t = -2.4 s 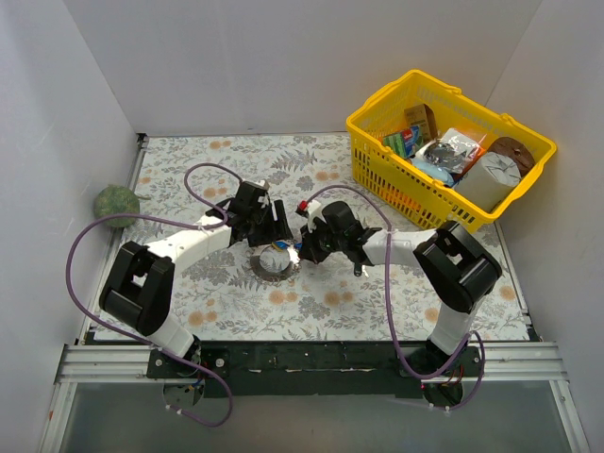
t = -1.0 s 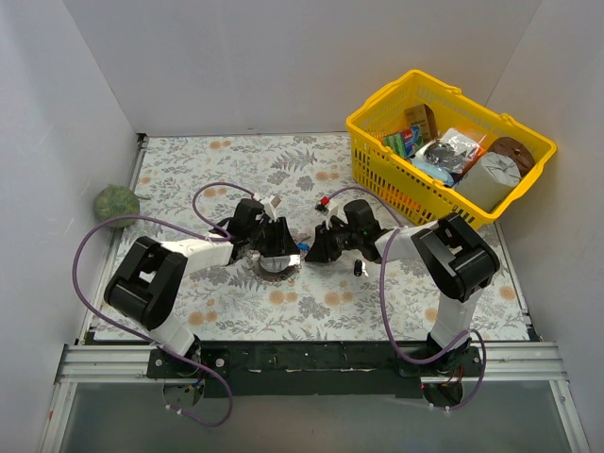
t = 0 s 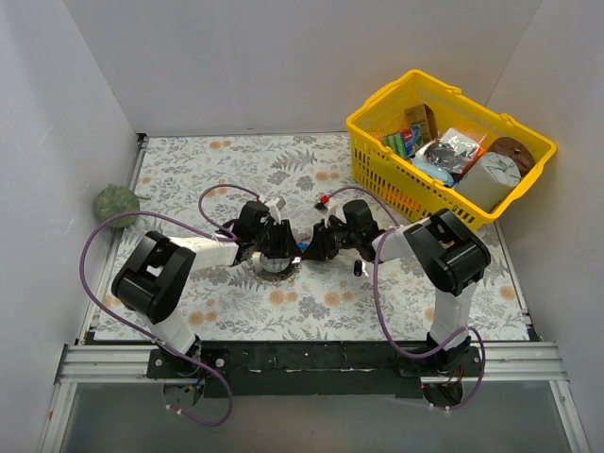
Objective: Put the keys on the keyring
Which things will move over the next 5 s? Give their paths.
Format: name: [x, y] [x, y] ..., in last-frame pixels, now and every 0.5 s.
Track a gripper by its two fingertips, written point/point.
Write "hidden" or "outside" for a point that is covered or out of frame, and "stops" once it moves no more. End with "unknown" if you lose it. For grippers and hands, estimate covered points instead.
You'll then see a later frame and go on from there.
large metal keyring with keys: [276, 261] [274, 261] [271, 259] [278, 255] [296, 252] [306, 258] [307, 257] [307, 254] [304, 252] [305, 253] [311, 251]
robot's left gripper: [296, 254]/[302, 253] [295, 254]/[302, 253] [289, 236]/[300, 234] [281, 225]/[292, 224] [283, 207]/[294, 213] [297, 216]/[300, 224] [303, 227]/[305, 233] [304, 226]/[305, 234] [304, 224]/[306, 229] [311, 223]/[312, 225] [309, 217]/[309, 219]
robot's right gripper: [301, 256]/[304, 254] [299, 257]/[300, 257] [297, 255]/[297, 255] [297, 244]/[297, 244] [300, 231]/[300, 231] [309, 228]/[309, 228] [310, 231]/[310, 231] [309, 228]/[309, 228] [309, 226]/[309, 226] [311, 226]/[311, 226] [318, 231]/[317, 215]

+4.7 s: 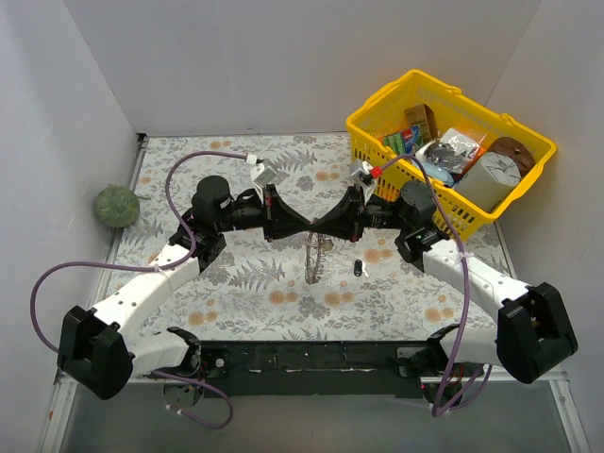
robot's left gripper: [311, 223]/[311, 224] [307, 219]/[307, 220] [308, 226]/[308, 228] [308, 225]/[308, 227] [307, 222]/[307, 224] [303, 200]/[307, 210] [309, 201]/[311, 215] [316, 206]/[315, 217] [317, 205]/[317, 214] [320, 209]/[320, 216] [320, 213]/[321, 219]
robot's right gripper: [311, 226]/[311, 226] [322, 228]/[320, 210] [310, 229]/[309, 220] [308, 225]/[308, 220] [306, 224]/[306, 224] [311, 214]/[311, 214] [330, 214]/[330, 214] [327, 222]/[327, 222] stops

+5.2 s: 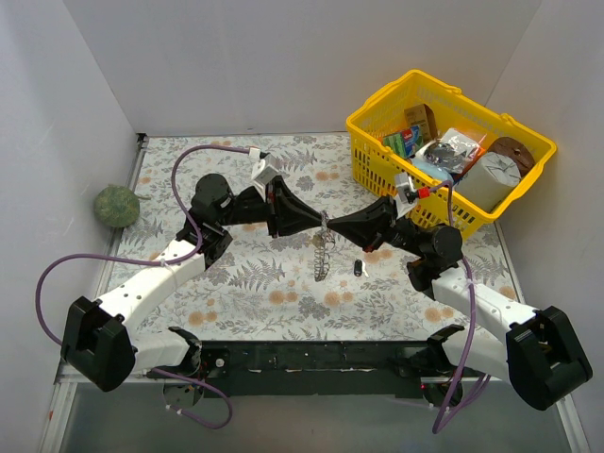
large metal keyring with keys: [323, 248] [325, 247] [325, 246] [325, 245] [323, 246] [321, 247] [320, 248] [321, 248] [317, 253] [315, 258] [317, 260]
robot's left gripper: [321, 216]/[322, 221] [325, 221]/[325, 225] [325, 220]/[325, 222] [322, 221]/[323, 223] [318, 219]/[319, 221] [312, 219]/[313, 221] [315, 224]/[316, 226] [312, 221]/[314, 223] [309, 228]/[311, 231] [309, 239]/[310, 241] [310, 239]/[311, 242]
robot's right gripper: [329, 221]/[329, 221] [328, 221]/[328, 221] [328, 220]/[328, 220] [333, 230]/[335, 204] [338, 230]/[340, 202] [343, 238]/[347, 203] [338, 243]/[347, 211] [339, 243]/[350, 213] [344, 230]/[364, 213] [350, 240]/[370, 230] [356, 251]/[371, 247]

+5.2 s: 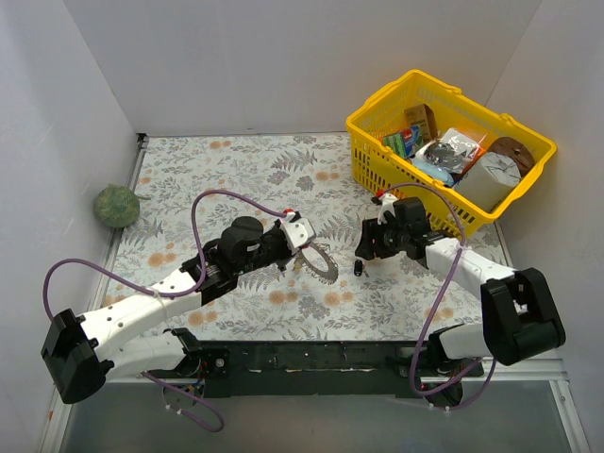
key with black tag: [360, 268] [360, 268] [359, 269] [352, 267] [345, 267] [343, 269] [343, 269] [341, 273] [343, 262] [344, 254] [339, 267]
robot's right gripper: [355, 252]/[369, 249] [349, 255]/[361, 251] [353, 260]/[358, 258] [353, 259]/[353, 259] [349, 257]/[351, 256] [346, 258]/[352, 256] [347, 262]/[354, 261] [347, 267]/[347, 267] [347, 265]/[347, 265] [343, 244]/[343, 244] [339, 259]/[339, 259]

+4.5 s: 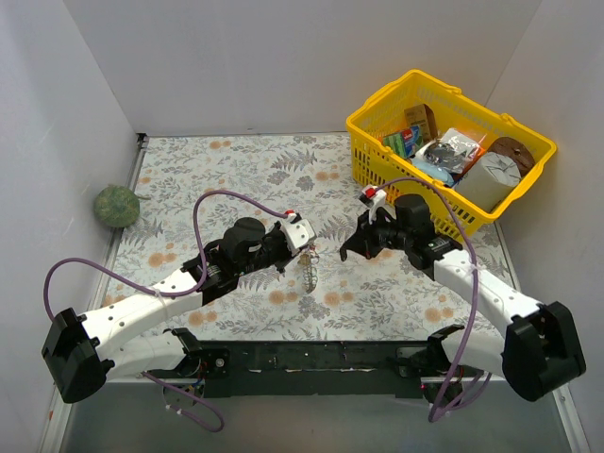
key with black tag: [343, 254] [338, 267] [335, 267] [331, 255] [320, 252] [313, 254] stops
robot's right gripper: [343, 244]/[343, 244] [339, 260]/[339, 260] [336, 263]/[336, 263] [333, 246]/[333, 246] [321, 247]/[321, 247] [308, 249]/[308, 249] [309, 245]/[309, 245] [312, 241]/[312, 241] [312, 242]/[312, 242] [313, 245]/[313, 245] [311, 249]/[311, 249]

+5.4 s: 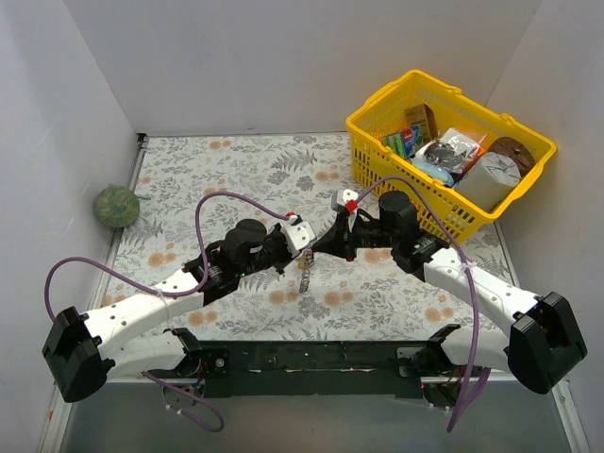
robot's left gripper: [306, 244]/[307, 246] [305, 246]/[306, 248] [305, 246]/[306, 248] [305, 246]/[306, 248] [305, 246]/[306, 248] [306, 248]/[307, 250] [309, 256]/[310, 258] [310, 257]/[310, 259] [309, 254]/[310, 257] stops
robot's right gripper: [312, 247]/[312, 247] [314, 242]/[314, 242] [315, 242]/[315, 242] [316, 246]/[316, 246] [314, 248]/[314, 248] [321, 252]/[323, 233] [325, 258]/[322, 241] [318, 258]/[316, 253] [316, 253]/[316, 253] [315, 251]/[315, 251] [312, 248]/[312, 248]

